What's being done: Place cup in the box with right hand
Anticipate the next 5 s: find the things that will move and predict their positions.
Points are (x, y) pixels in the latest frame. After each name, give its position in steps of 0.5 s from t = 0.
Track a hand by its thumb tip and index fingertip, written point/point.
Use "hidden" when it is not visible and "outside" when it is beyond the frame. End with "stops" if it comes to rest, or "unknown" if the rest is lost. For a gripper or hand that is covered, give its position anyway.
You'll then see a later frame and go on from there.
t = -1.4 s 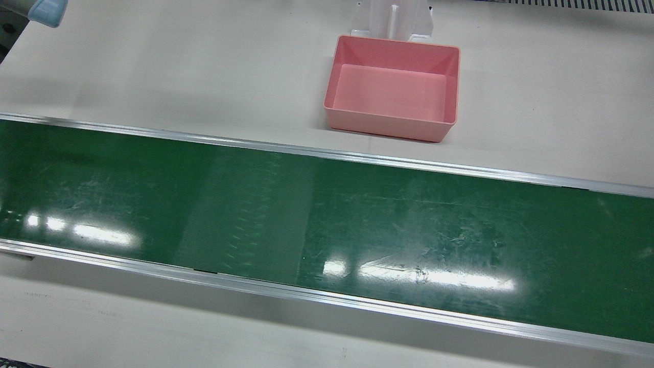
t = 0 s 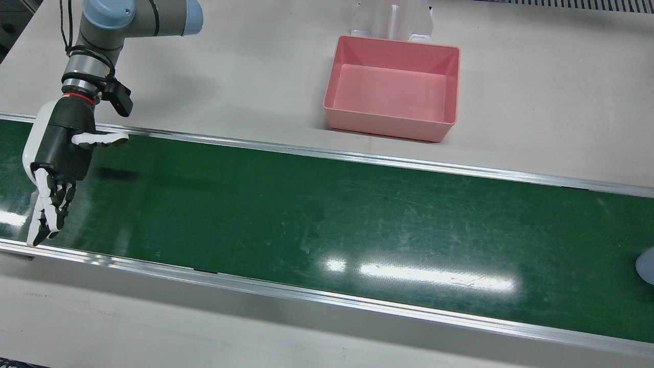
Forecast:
light blue plastic cup: (653, 265) (588, 251) (522, 238) (454, 225) (379, 214) (307, 205) (235, 196) (173, 188) (131, 175) (95, 161) (114, 130)
five-fingered robot hand: (128, 138)/(54, 229) (130, 136)/(61, 230) (133, 134)/(68, 230) (135, 133)/(73, 231) (136, 135)/(72, 231) (139, 137)/(75, 230) (142, 139)/(78, 229) (142, 139)/(77, 229) (126, 140)/(78, 216) (106, 143)/(79, 200) (131, 116)/(119, 164)

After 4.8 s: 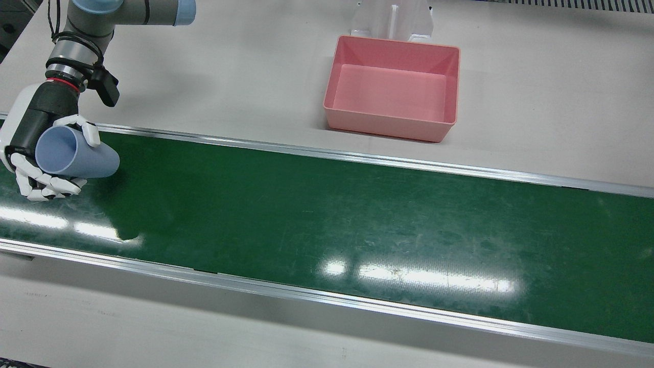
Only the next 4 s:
light blue plastic cup: (77, 153) (152, 107) (280, 68) (354, 45) (368, 45) (359, 67) (355, 70) (352, 73) (350, 75)
five-fingered robot hand: (96, 144)/(80, 191) (167, 87)/(157, 137) (297, 47)/(302, 89) (374, 21)/(385, 61) (390, 9)/(403, 57) (379, 0)/(403, 63) (277, 18)/(265, 104) (176, 37)/(127, 145) (125, 46)/(58, 166)

